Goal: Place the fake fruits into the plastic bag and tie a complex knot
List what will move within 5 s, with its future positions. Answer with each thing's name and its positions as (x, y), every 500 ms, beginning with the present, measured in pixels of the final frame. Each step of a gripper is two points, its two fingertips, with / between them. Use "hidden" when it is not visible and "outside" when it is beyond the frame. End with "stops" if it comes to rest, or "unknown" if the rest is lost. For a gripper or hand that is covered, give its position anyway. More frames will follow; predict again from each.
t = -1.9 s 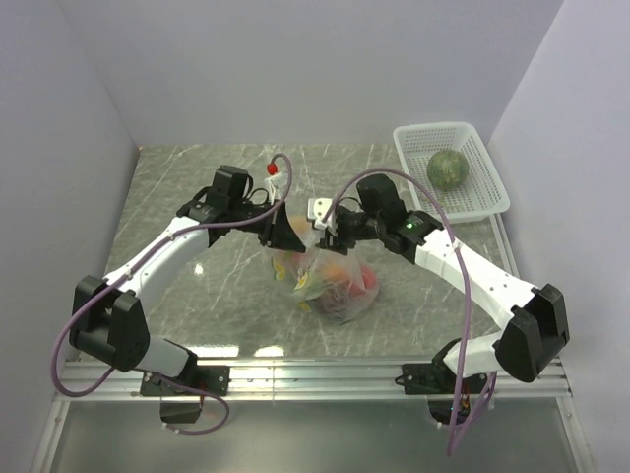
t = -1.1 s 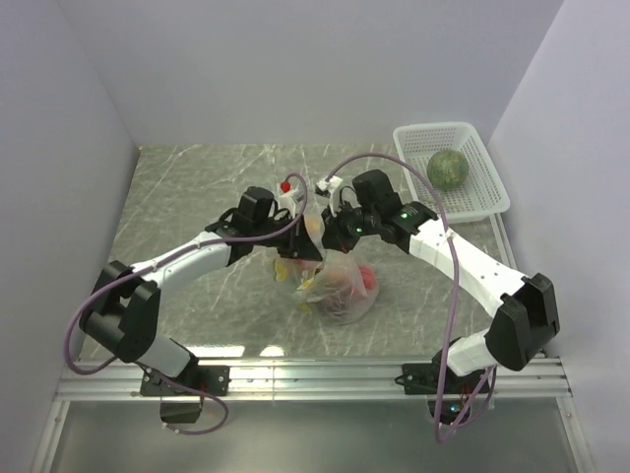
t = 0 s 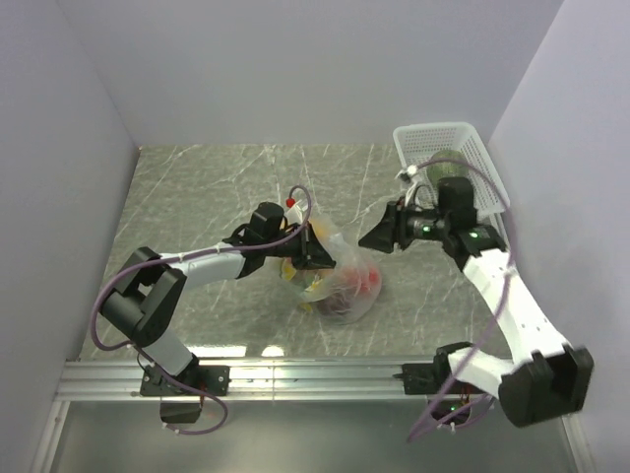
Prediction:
clear plastic bag of fake fruit: (330, 275) (323, 279) stops
robot's left gripper: (337, 265)/(337, 265) (332, 264)/(332, 264) (317, 259)/(317, 259) (312, 274)/(312, 274) (327, 273)/(327, 273) (325, 281)/(325, 281) (326, 257)/(326, 257) (309, 271)/(309, 271) (326, 266)/(326, 266) (320, 261)/(320, 261) (317, 273)/(317, 273)
robot's right gripper: (359, 242)/(368, 237) (330, 284)/(340, 284) (321, 271)/(327, 270) (321, 273)/(327, 269) (302, 274)/(313, 271) (299, 268)/(310, 264) (313, 275)/(322, 269) (312, 267)/(314, 266) (314, 271)/(314, 271) (317, 274)/(317, 274) (321, 272)/(321, 272)

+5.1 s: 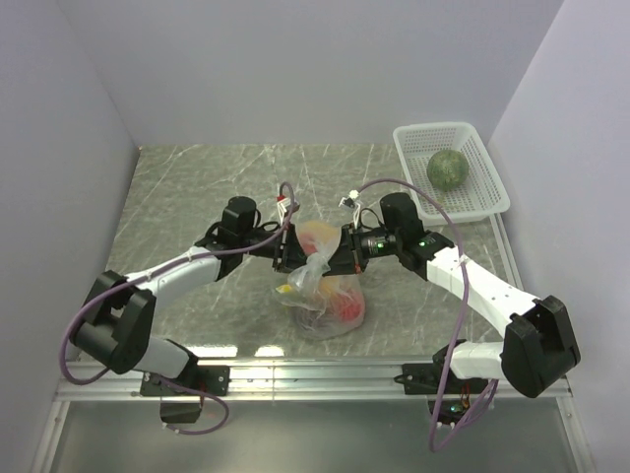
robot's left gripper: (319, 273)/(319, 273) (325, 258)/(325, 258) (321, 260)/(321, 260) (315, 270)/(315, 270) (321, 266)/(321, 266) (313, 270)/(313, 270) (320, 269)/(320, 269) (321, 263)/(321, 263) (326, 269)/(326, 269) stops
robot's right gripper: (321, 272)/(321, 272) (316, 281)/(318, 278) (340, 269)/(345, 262) (322, 272)/(322, 271) (304, 272)/(312, 266) (304, 267)/(310, 263) (303, 261)/(309, 257) (297, 264)/(308, 256) (294, 266)/(305, 260) (317, 278)/(330, 267) (329, 276)/(331, 274)

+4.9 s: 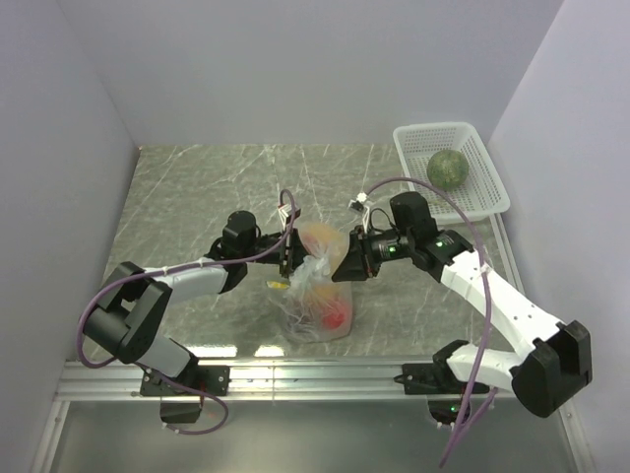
robot's left gripper: (326, 274)/(326, 274) (327, 278)/(327, 278) (328, 276)/(328, 276) (329, 274)/(329, 274) (329, 276)/(329, 276) (329, 282)/(330, 282) (300, 269)/(304, 267) (274, 269)/(279, 282) (291, 267)/(296, 284) (291, 264)/(291, 264) (275, 259)/(275, 259)
robot's right gripper: (332, 278)/(334, 275) (312, 274)/(316, 271) (310, 278)/(318, 267) (334, 277)/(336, 273) (323, 274)/(328, 269) (324, 273)/(324, 273) (324, 273)/(324, 273) (320, 270)/(320, 270) (318, 269)/(318, 269) (329, 269)/(329, 269) (352, 265)/(352, 265)

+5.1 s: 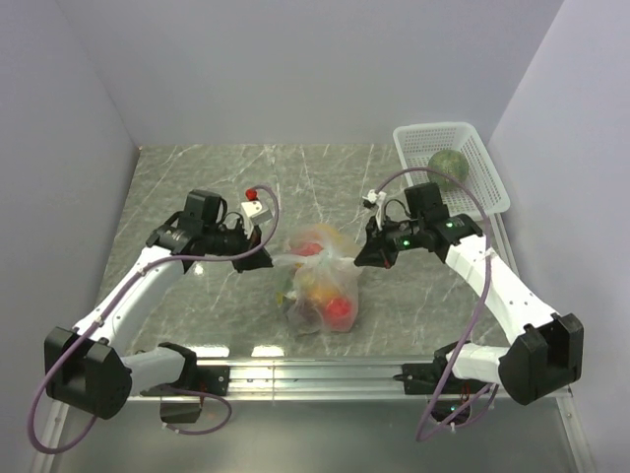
clear plastic bag of fake fruit: (322, 279) (321, 278) (321, 282) (321, 283) (321, 283) (322, 282) (324, 273) (322, 260) (321, 241) (321, 238) (321, 248)
robot's left gripper: (272, 262)/(272, 262) (258, 263)/(258, 263) (252, 245)/(260, 266) (272, 255)/(272, 288) (285, 258)/(282, 287) (285, 266)/(284, 277) (267, 254)/(267, 254) (254, 258)/(254, 258) (252, 238)/(252, 238) (248, 232)/(248, 232) (233, 209)/(240, 225)
robot's right gripper: (356, 262)/(356, 262) (376, 254)/(376, 254) (368, 253)/(379, 235) (364, 284)/(370, 255) (367, 278)/(371, 257) (372, 274)/(372, 274) (382, 248)/(382, 248) (389, 254)/(389, 254) (390, 235)/(390, 235) stops

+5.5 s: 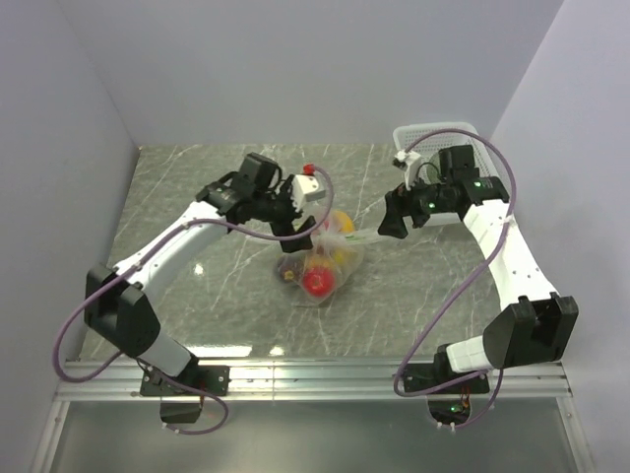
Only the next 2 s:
clear plastic bag of fake fruit: (321, 258) (316, 244) (273, 204) (218, 184) (220, 190)
robot's left gripper: (300, 217)/(311, 245) (318, 244)/(318, 244) (245, 162)/(245, 162) (197, 162)/(219, 159) (199, 157)/(230, 158)
robot's right gripper: (379, 231)/(396, 215) (387, 235)/(407, 221) (386, 232)/(405, 219) (381, 228)/(401, 217) (387, 219)/(413, 214)

